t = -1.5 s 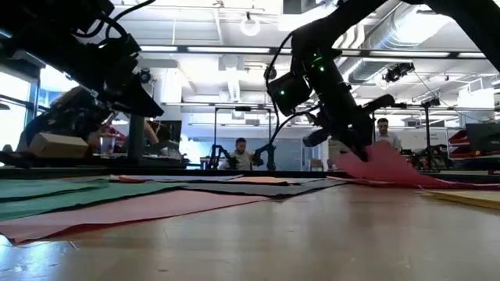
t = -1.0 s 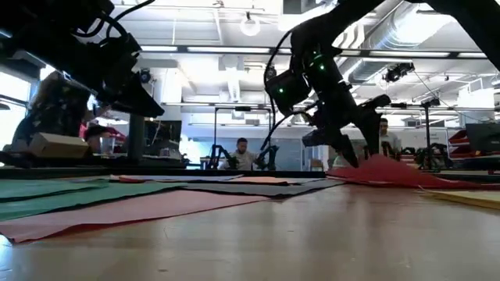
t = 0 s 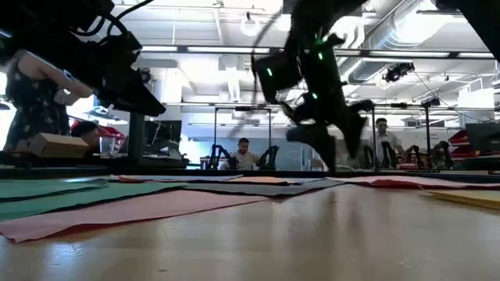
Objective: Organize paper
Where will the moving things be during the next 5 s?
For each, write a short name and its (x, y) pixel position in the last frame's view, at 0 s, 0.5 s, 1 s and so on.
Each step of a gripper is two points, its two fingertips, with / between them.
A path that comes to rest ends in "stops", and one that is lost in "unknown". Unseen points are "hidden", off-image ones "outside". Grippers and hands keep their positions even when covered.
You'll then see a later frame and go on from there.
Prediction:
pink paper sheet: (129, 210) (126, 206) (124, 202) (121, 198) (133, 162) (133, 162) (230, 178) (307, 183) (351, 171) (395, 159) (391, 132)
gray paper sheet: (262, 188) (262, 187) (262, 187) (262, 186) (262, 164) (262, 165) (257, 179) (254, 187) (254, 187) (254, 188) (255, 168)
green paper sheet: (70, 198) (66, 197) (62, 195) (59, 194) hidden hidden hidden (70, 201) stops
left gripper: (165, 111)/(160, 114) (159, 134)/(154, 137) (154, 158)/(147, 159) (148, 181)/(141, 182) (148, 181)/(141, 182) (148, 181)/(141, 182) (153, 182)/(146, 182) stops
right gripper: (332, 173)/(353, 158) (286, 179)/(298, 156) (240, 185)/(242, 153) (195, 191)/(187, 150) (169, 151)/(162, 115) (168, 157)/(171, 148) (302, 146)/(306, 140) (391, 144)/(395, 139) (411, 153)/(415, 148) (430, 163)/(434, 157) (432, 122)/(436, 116)

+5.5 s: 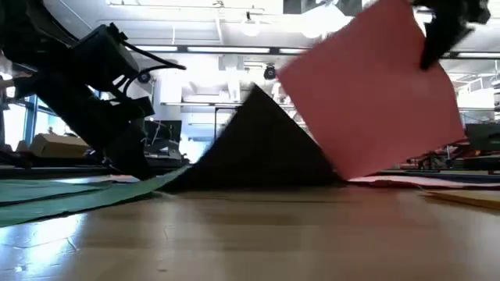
pink paper sheet: (377, 94) (434, 108) (398, 202) (398, 203) (398, 204) (398, 204) (398, 205) (403, 207) (424, 188) (442, 156) (434, 148)
gray paper sheet: (256, 151) (259, 189) stops
left gripper: (157, 181)/(149, 182) (160, 180)/(152, 180) (173, 172)/(164, 173) (211, 149)/(205, 154) (250, 171)/(243, 176) (267, 191)/(258, 195) (267, 191)/(258, 195) (267, 192)/(259, 196) (268, 185)/(259, 190) (266, 174)/(258, 178) (263, 178)/(255, 183)
right gripper: (423, 69)/(427, 64) (434, 41)/(439, 36) (414, 100)/(419, 95) (475, 126)/(477, 121) (498, 163)/(498, 158) (498, 182)/(498, 177) (497, 183)/(498, 179) (490, 181)/(495, 177) (462, 143)/(468, 139) (422, 93)/(428, 89) (396, 92)/(401, 88)

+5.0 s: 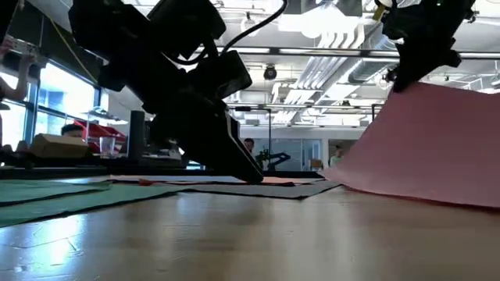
pink paper sheet: (434, 148) (408, 196) (398, 215) (398, 215) (398, 212) (398, 212) (397, 203) (395, 195) (383, 173) (379, 200) (384, 198)
left gripper: (263, 178)/(255, 183) (265, 177)/(257, 183) (266, 151)/(260, 156) (259, 158)/(252, 163) (277, 200)/(270, 208) (278, 200)/(270, 208) (274, 199)/(265, 207) (270, 199)/(260, 206) (273, 133)/(267, 138) (254, 144)/(247, 155) (287, 194)/(279, 202)
right gripper: (396, 92)/(401, 88) (400, 95)/(405, 93) (405, 120)/(410, 119) (387, 162)/(395, 161) (412, 187)/(393, 180) (416, 187)/(402, 180) (412, 176)/(397, 170) (407, 166)/(392, 160) (361, 124)/(366, 122) (385, 156)/(379, 149) (414, 183)/(401, 178)

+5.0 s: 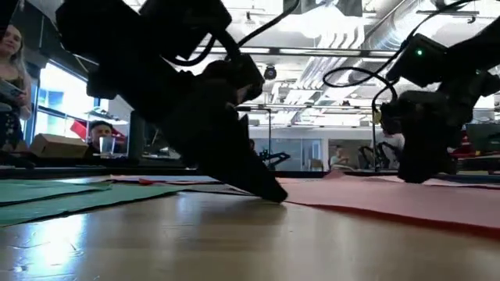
pink paper sheet: (384, 198) (394, 197) (403, 189) (385, 166) (399, 156) (420, 161) (423, 166) (416, 176) stops
left gripper: (287, 194)/(279, 202) (287, 195)/(279, 203) (287, 196)/(279, 203) (280, 159)/(274, 165) (254, 128)/(250, 132) (239, 128)/(236, 132) (239, 135)/(235, 138) (238, 135)/(234, 138) (233, 132)/(228, 135) (230, 133)/(224, 137) (213, 154)/(209, 157)
right gripper: (414, 183)/(401, 178) (404, 180)/(413, 180) (392, 174)/(404, 172) (360, 148)/(367, 144) (374, 144)/(379, 140) (399, 158)/(403, 153) (402, 164)/(418, 157) (397, 158)/(420, 150) (354, 156)/(349, 153) (331, 182)/(327, 179) (351, 184)/(346, 181)

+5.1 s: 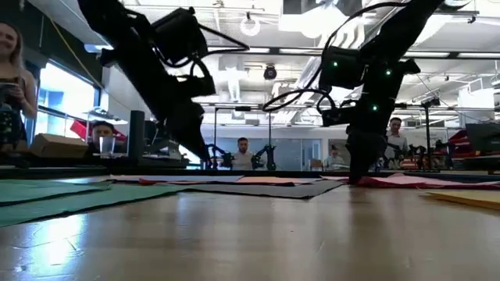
blue paper sheet: (191, 178) (191, 178) (191, 178) (191, 178) (191, 178) (191, 178) (190, 178) (188, 178) (185, 173) (180, 165) (195, 168)
orange paper sheet: (230, 180) (230, 180) (230, 180) (230, 180) (230, 180) (230, 180) (230, 180) (230, 180) (228, 177) (224, 171) (215, 180)
left gripper: (210, 158)/(205, 161) (200, 144)/(196, 147) (179, 160)/(170, 162) (156, 161)/(147, 164) (143, 179)/(133, 180) (147, 179)/(137, 181) (147, 179)/(137, 181) (147, 179)/(137, 181) (153, 168)/(145, 171) (162, 150)/(156, 154) (159, 139)/(153, 142)
right gripper: (355, 184)/(350, 182) (327, 143)/(323, 140) (291, 167)/(289, 156) (239, 180)/(241, 167) (230, 180)/(231, 165) (228, 184)/(228, 166) (218, 184)/(226, 168) (207, 184)/(224, 171) (199, 175)/(214, 167) (193, 162)/(200, 158) (213, 153)/(217, 149)

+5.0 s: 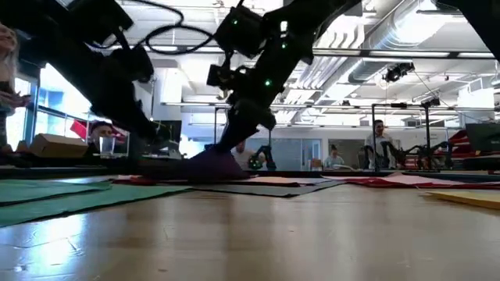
blue paper sheet: (195, 168) (236, 174) (265, 207) (293, 225) (282, 229) (262, 235) stops
green paper sheet: (70, 201) (70, 201) (70, 201) (70, 201) (70, 201) (70, 201) (70, 201) (70, 201) (51, 203) (46, 203) (20, 212)
left gripper: (159, 139)/(153, 142) (157, 112)/(153, 116) (168, 126)/(164, 133) (176, 127)/(172, 138) (161, 131)/(156, 137) (144, 138)/(140, 143) (137, 148)/(132, 151) (22, 147)/(14, 145) (27, 144)/(19, 144) (9, 145)/(1, 145) (35, 165)/(23, 165)
right gripper: (213, 153)/(217, 148) (297, 154)/(292, 148) (444, 188)/(438, 181) (423, 182)/(414, 172) (304, 187)/(282, 173) (275, 218)/(248, 201) (242, 158)/(211, 152) (170, 170)/(154, 167) (68, 178)/(45, 176) (159, 191)/(119, 196) (131, 194)/(72, 207)

